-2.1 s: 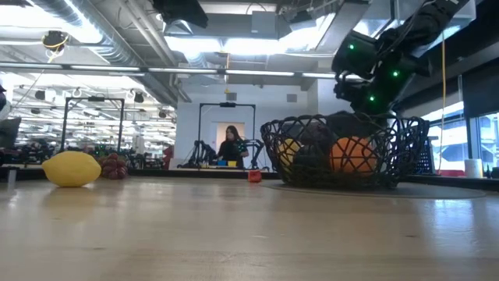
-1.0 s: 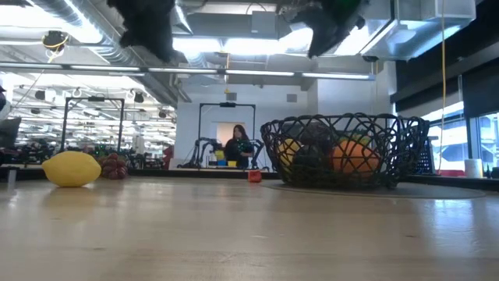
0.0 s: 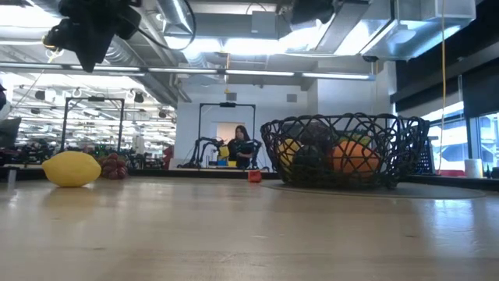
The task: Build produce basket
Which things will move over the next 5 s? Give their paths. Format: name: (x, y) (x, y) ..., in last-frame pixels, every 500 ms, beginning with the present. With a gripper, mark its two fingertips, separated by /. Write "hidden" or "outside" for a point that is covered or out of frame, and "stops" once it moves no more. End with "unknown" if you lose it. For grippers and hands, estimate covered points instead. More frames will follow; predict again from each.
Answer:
yellow lemon: (72, 169) (72, 169) (72, 169) (72, 169) (72, 169) (73, 169) (79, 169) (80, 169) (79, 169) (119, 121) (175, 56)
robot's left gripper: (91, 70)/(98, 62) (65, 97)/(73, 92) (73, 96)/(79, 88) (75, 95)/(82, 87) (78, 99)/(91, 86) (69, 152)/(81, 144) (78, 172)/(89, 169) (83, 186)/(95, 187) (80, 186)/(88, 188) (118, 146)/(124, 139) (198, 62)/(200, 48)
robot's right gripper: (294, 13)/(292, 22) outside/(291, 3) outside/(276, 13) stops

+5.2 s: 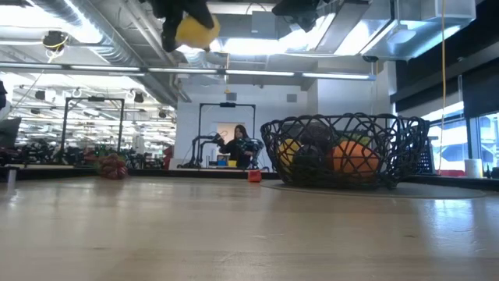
yellow lemon: (197, 30) (197, 26) (196, 23) (196, 22) (196, 22) (196, 20) (196, 18) (193, 16) (193, 16) (190, 14) (179, 20)
robot's left gripper: (209, 45)/(211, 29) (210, 36)/(208, 17) (210, 36)/(208, 17) (210, 36)/(209, 17) (209, 33)/(208, 13) (210, 33)/(208, 13) (211, 30)/(209, 9) (210, 27)/(208, 5) (210, 26)/(208, 4) (214, 28)/(212, 2) (200, 38)/(198, 12)
robot's right gripper: outside/(274, 11) outside/(255, 0) (244, 13)/(243, 15) (244, 14)/(243, 16) (223, 7)/(218, 3) (223, 9)/(218, 4) (218, 10)/(212, 2) (210, 17)/(204, 6) (209, 15)/(205, 7) (208, 14)/(204, 5) (212, 24)/(207, 16)

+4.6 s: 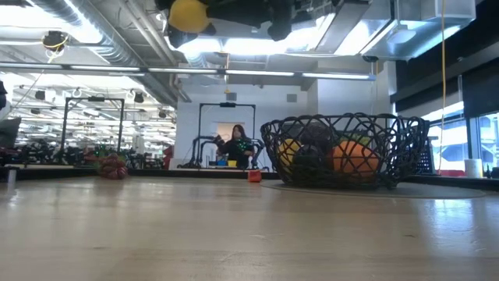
yellow lemon: (189, 14) (177, 22) (179, 26) (193, 26) (237, 43) (280, 59) (279, 60) (278, 61) (275, 65) stops
robot's left gripper: (215, 27)/(213, 1) (197, 41)/(195, 15) (199, 44)/(196, 21) (213, 41)/(210, 21) (258, 50)/(254, 34) (300, 58)/(299, 48) (301, 58)/(299, 47) (299, 62)/(297, 51) (297, 65)/(296, 55) stops
robot's right gripper: (208, 14)/(204, 5) (213, 26)/(208, 18) (218, 31)/(216, 26) (259, 8)/(258, 11) outside/(314, 6) (327, 12)/(327, 23) (312, 29)/(309, 35) (303, 46)/(300, 47) (305, 43)/(301, 45) (304, 44)/(300, 44) (298, 38)/(291, 38)

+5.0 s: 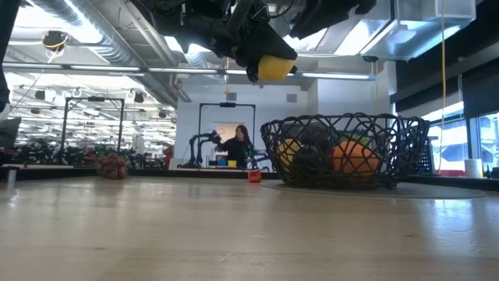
yellow lemon: (275, 65) (272, 63) (270, 62) (267, 61) (266, 61) (266, 63) (265, 69) (259, 77) (257, 79) (256, 76) (255, 73)
robot's left gripper: (296, 66)/(296, 54) (296, 62)/(294, 47) (296, 60)/(292, 44) (296, 59)/(291, 43) (296, 59)/(291, 43) (292, 67)/(289, 51) (289, 72)/(285, 56) (278, 89)/(274, 73) (278, 88)/(274, 72) (278, 82)/(272, 64) (281, 77)/(274, 59)
robot's right gripper: (298, 38)/(291, 38) (295, 57)/(280, 47) (290, 58)/(273, 45) (282, 61)/(265, 47) (280, 58)/(266, 47) (281, 59)/(269, 50) (286, 60)/(274, 54) (288, 54)/(277, 50) (281, 54)/(271, 49) (283, 61)/(267, 55) (271, 69)/(257, 60)

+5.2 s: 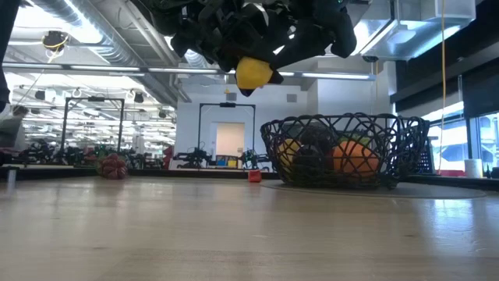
yellow lemon: (254, 72) (245, 83) (136, 171) (90, 169) (43, 168) (40, 168) (37, 168) (26, 167) (15, 167) (22, 165) (129, 126)
robot's left gripper: (282, 76)/(275, 57) (282, 75)/(276, 56) (277, 82)/(271, 64) (219, 128)/(217, 111) (135, 113)/(137, 103) (68, 120)/(77, 120) (49, 149)/(52, 152) (32, 163)/(33, 167) (22, 166)/(23, 172) (23, 168)/(25, 171) (134, 132)/(139, 130)
robot's right gripper: (271, 68)/(256, 59) (264, 72)/(250, 63) (263, 72)/(251, 64) (259, 47)/(250, 46) (264, 46)/(258, 49) (264, 47)/(258, 49) (264, 48)/(258, 50) (264, 48)/(258, 50) (264, 48)/(258, 50) (264, 48)/(258, 50) (284, 27)/(277, 33)

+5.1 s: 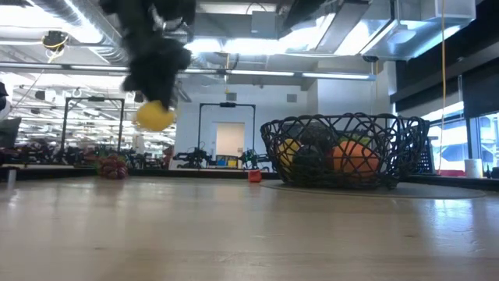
yellow lemon: (155, 116) (252, 69) (304, 78) (312, 104) (308, 112) (303, 120) (301, 124) stops
robot's left gripper: (159, 118)/(164, 114) (256, 58)/(260, 49) (311, 76)/(313, 66) (315, 97)/(317, 90) (309, 110)/(313, 103) (304, 116)/(309, 110) (299, 120)/(307, 113) (301, 118)/(309, 110) stops
robot's right gripper: (292, 21)/(285, 28) outside outside outside outside outside outside outside stops

